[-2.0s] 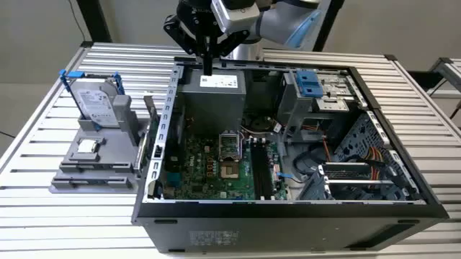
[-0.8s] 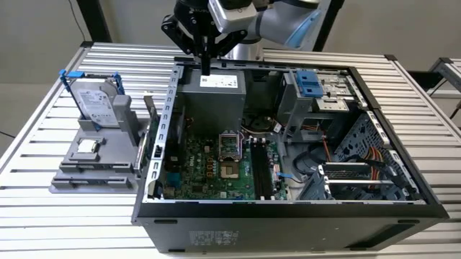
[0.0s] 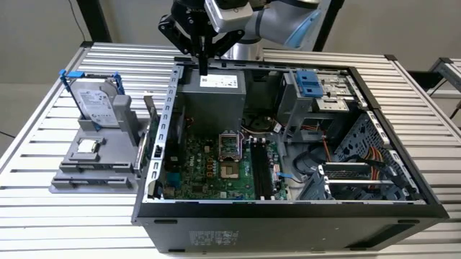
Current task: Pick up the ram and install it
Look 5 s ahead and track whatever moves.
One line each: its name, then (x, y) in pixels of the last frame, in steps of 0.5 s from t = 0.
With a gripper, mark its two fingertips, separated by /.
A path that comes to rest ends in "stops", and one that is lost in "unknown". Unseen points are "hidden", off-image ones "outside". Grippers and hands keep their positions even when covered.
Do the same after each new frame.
gripper: (205, 72)/(205, 72) (204, 72)/(204, 72) (203, 72)/(203, 72) (201, 72)/(201, 72) (200, 72)/(200, 72) (199, 72)/(199, 72) (195, 72)/(195, 72) (192, 72)/(192, 72) stops

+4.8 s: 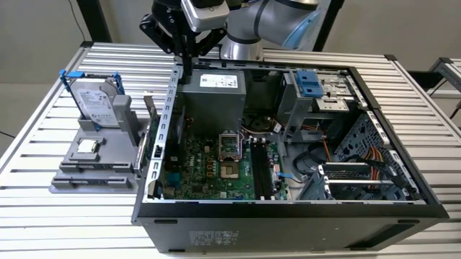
gripper: (189, 72)/(189, 72) (188, 71)/(188, 71) (185, 71)/(185, 71) (182, 71)/(182, 71) (179, 71)/(179, 71) (176, 71)/(176, 71) (173, 71)/(173, 71) (171, 71)/(171, 71) (169, 71)/(169, 71) (166, 71)/(166, 71) (164, 71)/(164, 71)

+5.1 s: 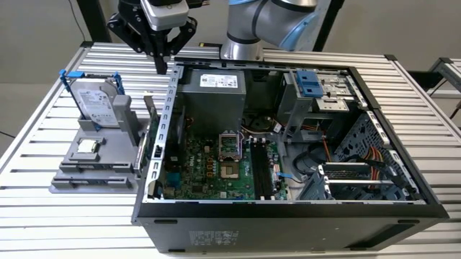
gripper: (164, 71)/(164, 71) (161, 71)/(161, 71) (159, 71)/(159, 71) (156, 71)/(156, 71) (153, 70)/(153, 70) (151, 70)/(151, 70) (149, 70)/(149, 70) (147, 70)/(147, 70) (145, 70)/(145, 70) (143, 70)/(143, 70) (141, 70)/(141, 70)

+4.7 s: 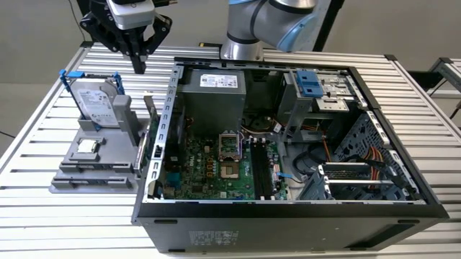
gripper: (142, 70)/(142, 70) (140, 70)/(140, 70) (138, 70)/(138, 70) (137, 70)/(137, 70) (135, 70)/(135, 70) (134, 70)/(134, 70) (132, 70)/(132, 70) (130, 70)/(130, 70) (128, 70)/(128, 70) (126, 69)/(126, 69) (124, 69)/(124, 69)

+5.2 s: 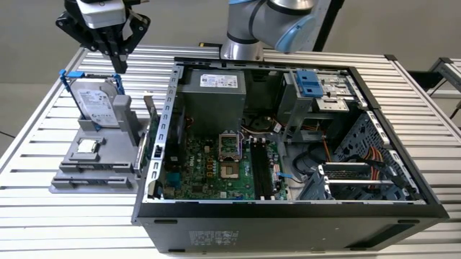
gripper: (123, 69)/(123, 69) (121, 69)/(121, 69) (118, 69)/(118, 69) (116, 69)/(116, 69) (114, 69)/(114, 69) (112, 69)/(112, 69) (110, 69)/(110, 69) (108, 69)/(108, 69) (106, 69)/(106, 69) (103, 69)/(103, 69) (101, 69)/(101, 69)

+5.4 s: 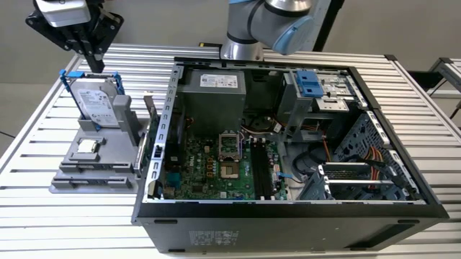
gripper: (99, 69)/(99, 69) (96, 69)/(96, 69) (92, 68)/(92, 68) (89, 68)/(89, 68) (88, 68)/(88, 68) (87, 68)/(87, 68) (86, 68)/(86, 68) (85, 68)/(85, 68) stops

